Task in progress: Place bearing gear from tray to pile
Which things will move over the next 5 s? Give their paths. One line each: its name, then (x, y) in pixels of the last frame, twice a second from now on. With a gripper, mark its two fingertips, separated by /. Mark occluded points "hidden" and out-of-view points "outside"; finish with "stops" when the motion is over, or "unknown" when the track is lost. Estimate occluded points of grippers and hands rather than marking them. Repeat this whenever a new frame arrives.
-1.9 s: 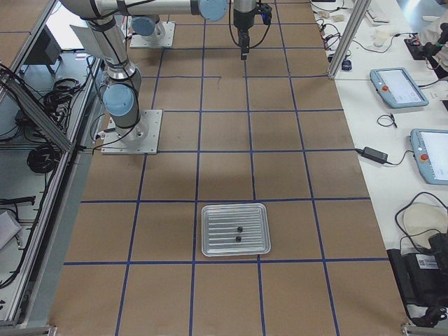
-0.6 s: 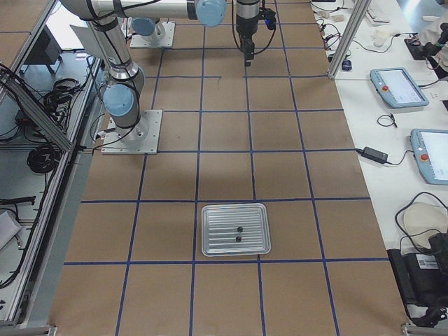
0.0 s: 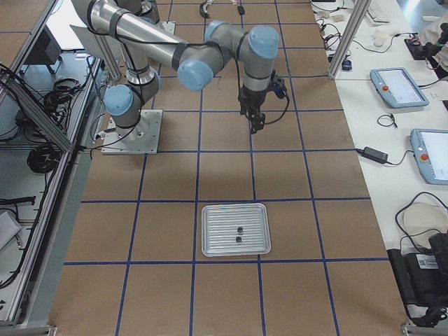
small black bearing gear: (240, 229) (240, 229) (240, 229) hidden hidden hidden hidden hidden hidden (266, 144) (248, 99)
robot's right gripper: (244, 117)/(253, 135) (235, 191)/(251, 209) (238, 221)/(257, 234) (235, 226)/(251, 239) (232, 228)/(242, 236) (234, 227)/(242, 235) (235, 228)/(242, 233) (239, 227)/(243, 231) (262, 189)/(266, 193) (274, 121)/(276, 125) (252, 67)/(253, 70)

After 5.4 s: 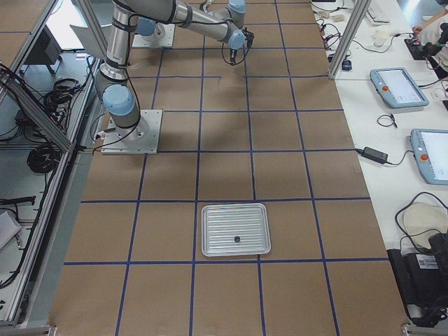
robot's left gripper: outside outside outside/(237, 4) (242, 22)/(240, 31) (241, 43)/(238, 52) (240, 53)/(237, 62) (239, 57)/(235, 65) (238, 58)/(235, 66) (237, 60)/(234, 67) (236, 64)/(235, 66) (239, 60)/(238, 63)
robot's right gripper: (233, 62)/(233, 64) (246, 63)/(245, 71) (261, 93)/(263, 107) (253, 154)/(255, 173) (239, 214)/(242, 237) (235, 230)/(239, 251) (235, 228)/(237, 247) (235, 230)/(237, 246) (235, 231)/(237, 245) stops

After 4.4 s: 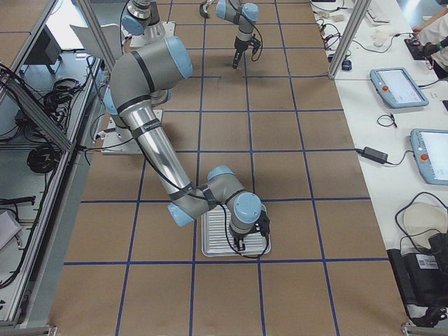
small black bearing gear: hidden hidden hidden (264, 195) (260, 134) (255, 71) (251, 67) (248, 64) hidden hidden hidden
robot's left gripper: (236, 64)/(235, 66) (238, 62)/(237, 64) (248, 42)/(247, 44) (248, 15)/(248, 17) (236, 2)/(237, 4) (228, 3)/(229, 5) (226, 4)/(226, 5) (226, 4)/(226, 7) outside/(231, 6) (250, 6)/(251, 14) (252, 28)/(250, 37)
robot's right gripper: (235, 232)/(236, 244) (235, 234)/(236, 244) (236, 236)/(236, 241) (253, 204)/(254, 209) (273, 119)/(274, 123) (250, 61)/(249, 64) (238, 51)/(236, 55) (246, 51)/(243, 61) (262, 59)/(262, 74) (242, 44)/(242, 58) (236, 43)/(237, 57)

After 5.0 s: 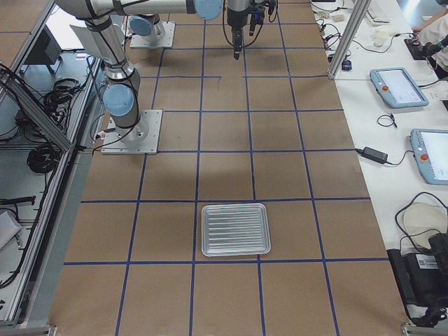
small black bearing gear: hidden hidden (237, 60) (237, 60) (237, 57) (240, 52) (242, 47) (243, 44) hidden hidden hidden
robot's left gripper: (253, 26)/(251, 36) (245, 44)/(242, 53) (242, 49)/(238, 58) (241, 50)/(237, 59) (239, 51)/(236, 59) (237, 54)/(236, 58) (238, 52)/(237, 54) (246, 25)/(246, 27) (238, 3)/(238, 5) (229, 3)/(230, 5) (227, 5)/(227, 7)
robot's right gripper: (236, 43)/(237, 57) (243, 43)/(244, 57) (248, 47)/(248, 61) (253, 49)/(255, 63) (254, 49)/(255, 63) (254, 49)/(255, 63) (255, 47)/(257, 61) stops

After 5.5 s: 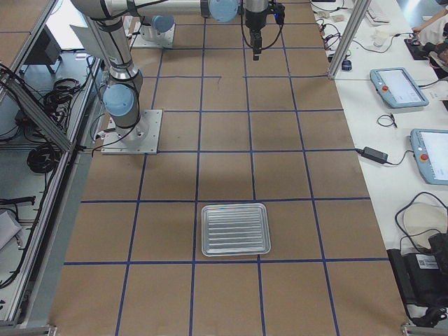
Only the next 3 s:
robot's left gripper: (225, 6)/(226, 8) (225, 6)/(226, 9) (228, 0)/(229, 8) outside/(247, 4) outside outside outside

